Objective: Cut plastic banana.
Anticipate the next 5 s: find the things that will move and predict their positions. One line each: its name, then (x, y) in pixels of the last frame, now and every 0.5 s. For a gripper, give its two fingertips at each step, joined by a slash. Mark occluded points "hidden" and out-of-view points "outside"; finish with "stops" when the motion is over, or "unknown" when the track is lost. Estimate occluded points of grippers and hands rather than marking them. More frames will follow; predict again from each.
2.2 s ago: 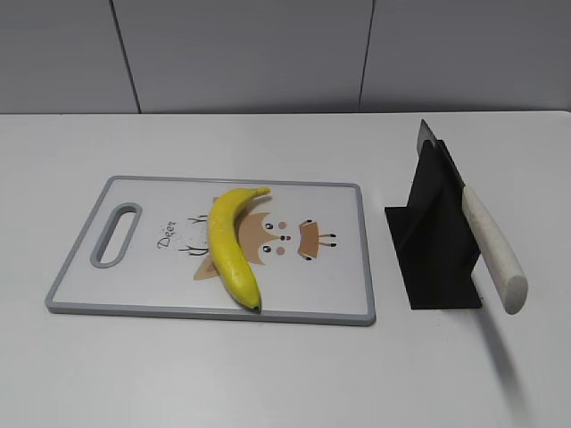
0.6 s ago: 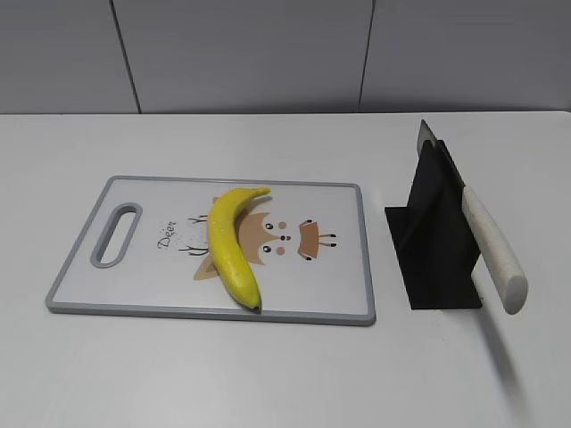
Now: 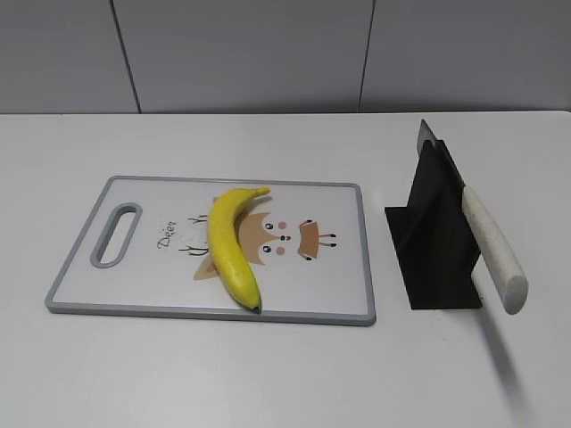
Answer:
white-handled knife: (468, 208) (468, 208) (468, 208) (468, 208) (469, 208) (472, 206) (463, 186) (438, 147) (413, 109) (353, 130) (301, 141)
robot's left gripper: outside outside outside outside outside outside outside outside outside outside (68, 83)/(78, 138)
robot's right gripper: outside outside outside (492, 243)/(547, 241) (464, 269)/(511, 267) (471, 273)/(490, 273) (481, 249)/(500, 249) (506, 210)/(526, 209) (453, 149)/(466, 141) (409, 161)/(413, 148) (360, 158)/(361, 146)

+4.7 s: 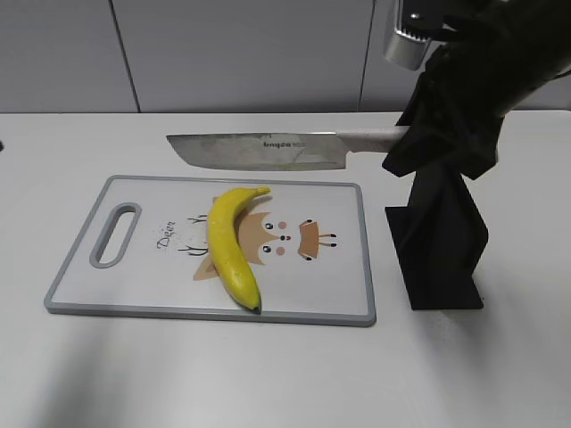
white-handled knife: (326, 149) (282, 135) (262, 137) (261, 174) (265, 208) (270, 203) (272, 169) (280, 150) (310, 137) (369, 88) (438, 50)
robot's left gripper: outside (123, 94)/(127, 142) (154, 143)/(154, 152) (159, 176)/(159, 177) (182, 230)/(182, 231) (183, 225)/(183, 226) (176, 181)/(176, 181) (172, 143)/(173, 163) (151, 87)/(174, 136) (59, 40)/(106, 79) outside/(31, 107)
robot's right gripper: (388, 168)/(389, 155) (336, 143)/(336, 132) (319, 155)/(319, 144) (317, 181)/(316, 171) (326, 240)/(325, 231) (327, 228)/(326, 218) (333, 183)/(331, 172) (336, 162)/(334, 151) (364, 153)/(364, 142) (395, 113)/(404, 106) (447, 72)/(465, 70)

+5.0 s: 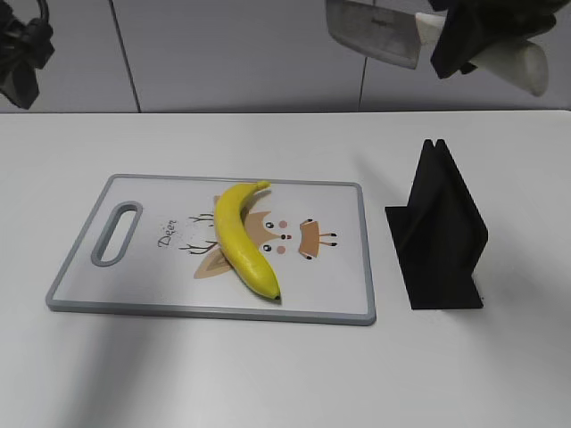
white-handled knife: (433, 43) (496, 132) (497, 153) (494, 174) (485, 190) (475, 205) (472, 211) stops
robot's left gripper: outside/(34, 105) outside outside outside outside outside outside outside outside stops
robot's right gripper: (441, 70)/(458, 68) (497, 163)/(517, 164) (505, 195)/(525, 196) (493, 205)/(513, 207) (483, 226)/(502, 227) (467, 243)/(486, 245) (444, 234)/(505, 241) (499, 240)/(562, 227) outside outside outside

